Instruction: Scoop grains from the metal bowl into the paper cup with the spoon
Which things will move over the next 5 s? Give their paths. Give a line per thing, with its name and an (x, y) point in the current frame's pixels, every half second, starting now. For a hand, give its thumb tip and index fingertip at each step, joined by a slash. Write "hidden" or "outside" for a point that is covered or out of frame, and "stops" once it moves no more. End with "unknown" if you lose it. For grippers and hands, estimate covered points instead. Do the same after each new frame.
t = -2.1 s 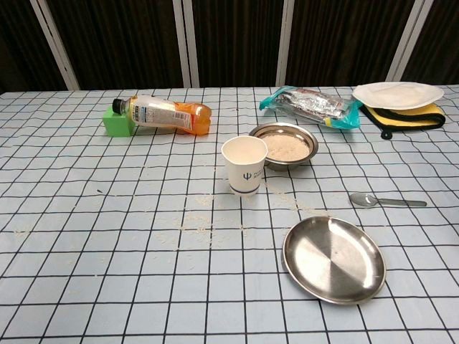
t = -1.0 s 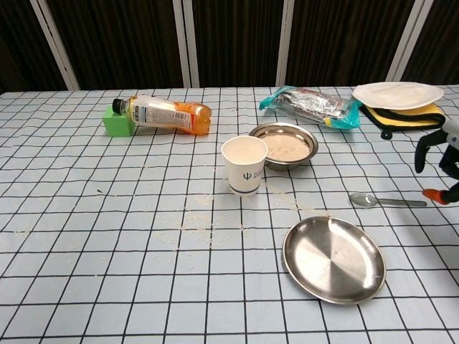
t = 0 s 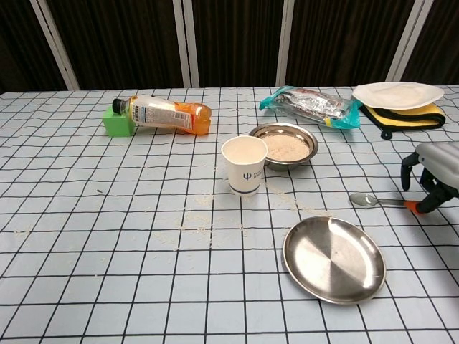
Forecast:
translucent gray plastic spoon: (384, 201) (384, 201) (385, 200) (386, 193) (391, 171) (385, 134) (352, 111) (323, 115) (307, 128) (307, 138) (305, 138)
silver robot hand: (406, 204)/(406, 189) (407, 207)/(407, 195) (408, 207)/(408, 200) (410, 200)/(411, 194) (417, 176)/(417, 170) (415, 136)/(414, 129) (378, 105)/(374, 99) (342, 110)/(336, 104) (321, 125)/(315, 119) (322, 136)/(317, 130) (326, 136)/(323, 130)

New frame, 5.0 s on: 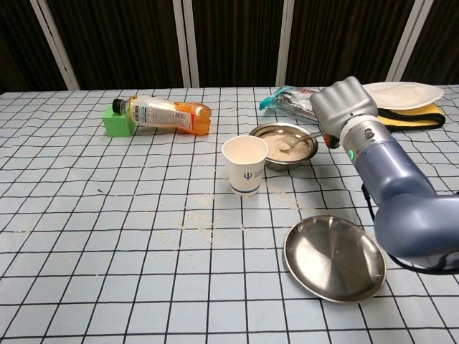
translucent gray plastic spoon: (305, 138) (305, 134) (303, 126) (300, 122) (294, 132) (282, 139) (265, 132) (265, 134) (273, 133) (280, 139) (277, 141)
silver robot hand: (326, 136)/(323, 130) (327, 134)/(326, 127) (329, 127)/(328, 121) (328, 123)/(327, 116) (321, 132)/(321, 125) (309, 139)/(304, 131) (292, 128)/(285, 121) (291, 128)/(283, 121) (295, 125)/(286, 117) (301, 132)/(292, 123) (297, 134)/(289, 125)

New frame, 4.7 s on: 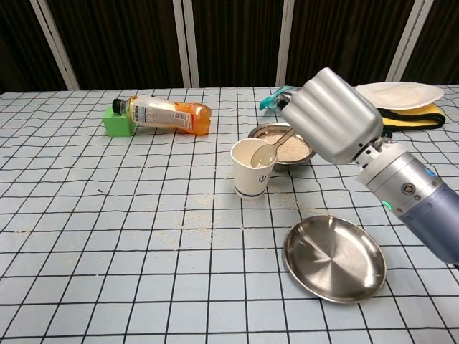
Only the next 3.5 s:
translucent gray plastic spoon: (280, 141) (275, 141) (273, 128) (289, 127) (357, 183) (364, 227) (360, 229) (356, 226)
silver robot hand: (301, 134)/(293, 125) (295, 133)/(286, 125) (298, 118)/(290, 109) (317, 117)/(311, 108) (388, 176)/(384, 166) (396, 220)/(390, 211) (403, 223)/(381, 197) (419, 219)/(374, 167)

